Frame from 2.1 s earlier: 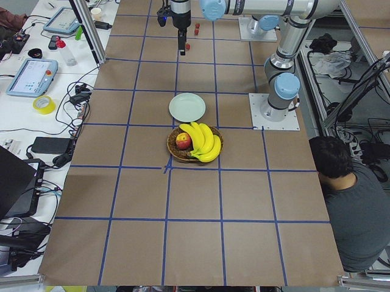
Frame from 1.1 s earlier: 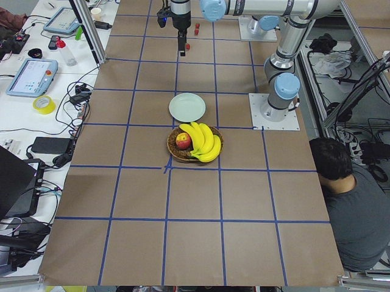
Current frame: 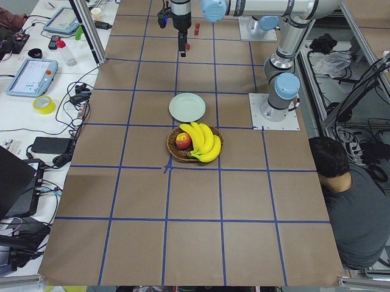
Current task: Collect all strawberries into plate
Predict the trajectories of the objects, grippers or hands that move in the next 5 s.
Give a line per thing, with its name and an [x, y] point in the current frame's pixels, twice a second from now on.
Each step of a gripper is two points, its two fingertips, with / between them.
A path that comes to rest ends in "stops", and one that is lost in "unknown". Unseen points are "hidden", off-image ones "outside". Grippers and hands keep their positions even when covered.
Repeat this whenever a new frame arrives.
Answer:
red strawberry: [188, 46] [188, 46] [188, 46] [188, 46] [188, 46] [188, 46] [188, 46] [188, 46] [188, 46] [188, 53] [188, 60]
robot's right gripper: outside outside outside [179, 21]/[181, 12] [188, 45]/[189, 37] [193, 52]/[194, 44] [189, 51]/[190, 45] [188, 51]/[188, 45] [187, 50]/[187, 46] [185, 48]/[186, 45] [184, 51]/[185, 48]

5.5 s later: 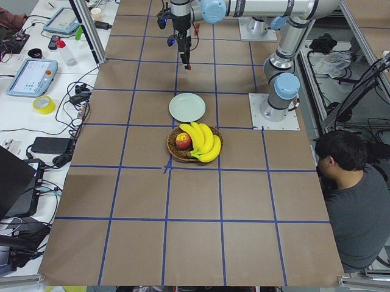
red strawberry: [189, 68] [189, 75] [190, 77] [190, 77] [190, 77] [190, 77] [190, 77] [190, 77] [190, 77] [188, 77] [182, 84]
robot's left gripper: [183, 58]/[184, 46] [183, 58]/[184, 46] [183, 58]/[184, 46] [183, 58]/[184, 46] [184, 62]/[185, 49] [184, 71]/[185, 59] [186, 76]/[189, 65] [188, 81]/[193, 70] [189, 84]/[193, 74] [189, 81]/[191, 78] [180, 77]/[182, 73]
robot's right gripper: [187, 69]/[188, 67] [188, 76]/[190, 71] [185, 58]/[187, 50] [178, 25]/[182, 17] [186, 26]/[189, 18] [192, 31]/[195, 23] [194, 34]/[196, 27] [196, 35]/[197, 28] stops

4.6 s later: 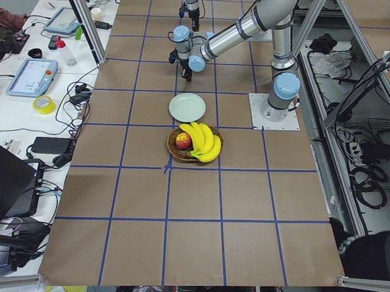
red strawberry: [188, 77] [181, 85] [175, 93] [177, 102] [180, 106] [180, 102] stops
red strawberry: [196, 30] hidden hidden hidden hidden [197, 80] [197, 81] [197, 82] [197, 83] [197, 83] [194, 81]
robot's left gripper: [188, 81]/[190, 77] [179, 77]/[180, 73] [173, 93]/[174, 89] [180, 107]/[181, 103] [180, 107]/[182, 98] [175, 92]/[179, 79] [176, 80]/[181, 68] [187, 73]/[187, 62] [195, 79]/[193, 68] [196, 85]/[195, 74] [197, 85]/[196, 78]
robot's right gripper: [197, 36]/[198, 31] [195, 34]/[196, 31] [189, 40]/[191, 37] [187, 62]/[189, 60] [191, 73]/[192, 70] [190, 67]/[193, 59] [188, 37]/[190, 29] [189, 24]/[191, 16] [194, 28]/[195, 21] [198, 31]/[199, 25] [199, 29]/[199, 27]

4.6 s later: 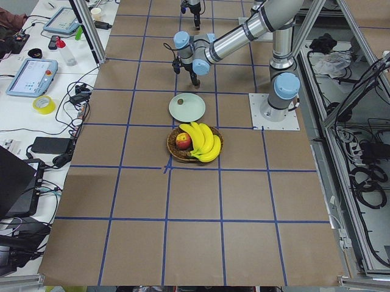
red strawberry: [197, 83] [193, 80] [189, 79] [181, 90] [181, 99] [182, 109] [186, 115] [187, 116] stops
red strawberry: [197, 26] [193, 26] [189, 26] hidden hidden hidden hidden hidden hidden [178, 73] [177, 72]
robot's left gripper: [196, 85]/[195, 74] [197, 85]/[196, 79] [188, 81]/[188, 77] [180, 93]/[180, 89] [184, 108]/[184, 104] [182, 110]/[182, 99] [179, 95]/[180, 83] [178, 83]/[177, 70] [174, 74]/[175, 62] [177, 75]/[180, 64] [178, 77]/[182, 67]
robot's right gripper: [199, 31]/[199, 25] [198, 29]/[199, 26] [190, 30]/[190, 27] [187, 47]/[188, 45] [186, 65]/[188, 62] [189, 70]/[190, 66] [187, 58]/[189, 49] [179, 22]/[183, 15] outside outside outside

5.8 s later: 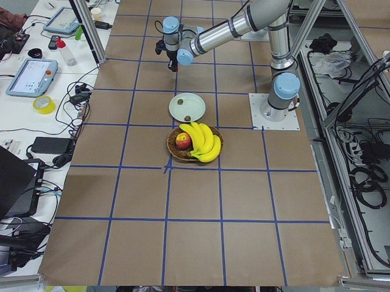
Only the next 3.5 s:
red strawberry: [174, 69] [167, 81] [175, 98] [179, 107] [180, 112] [182, 116] stops
robot's left gripper: [173, 71]/[175, 67] [167, 81]/[168, 77] [177, 104]/[177, 100] [179, 107]/[180, 100] [173, 101]/[175, 89] [166, 77]/[168, 65] [169, 59]/[171, 47] [175, 52]/[176, 39]

